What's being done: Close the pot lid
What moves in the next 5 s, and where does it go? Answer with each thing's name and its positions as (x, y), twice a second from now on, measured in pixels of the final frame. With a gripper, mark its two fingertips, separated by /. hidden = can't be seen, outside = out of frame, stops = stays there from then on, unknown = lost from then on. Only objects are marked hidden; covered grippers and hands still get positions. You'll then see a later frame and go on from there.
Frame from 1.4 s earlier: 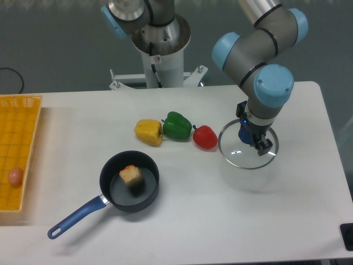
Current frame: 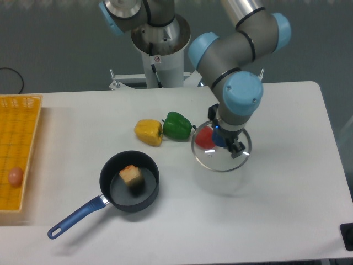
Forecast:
glass pot lid with blue knob: (221, 146) (196, 148) (172, 150) (156, 155) (145, 162) (135, 167) (129, 172) (128, 174) (128, 176) stops
gripper: (226, 147)/(216, 131) (199, 150)/(189, 133) (178, 150)/(167, 134) (160, 155)/(149, 139) (150, 163)/(138, 147) (140, 168)/(128, 152) (132, 174)/(120, 158) (133, 175)/(121, 159) (133, 177)/(121, 161) stops

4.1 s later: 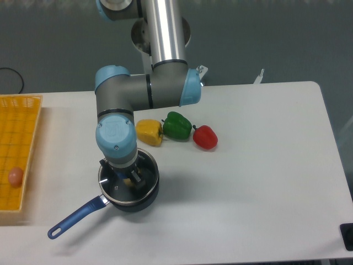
gripper: (133, 177)/(121, 161) (133, 178)/(121, 163) (133, 178)/(121, 163) (134, 179)/(122, 163) (134, 179)/(122, 163) (135, 180)/(122, 162) (137, 183)/(119, 159) (146, 184)/(129, 161) (196, 174)/(176, 152) (245, 163)/(228, 138) (270, 157)/(256, 131)

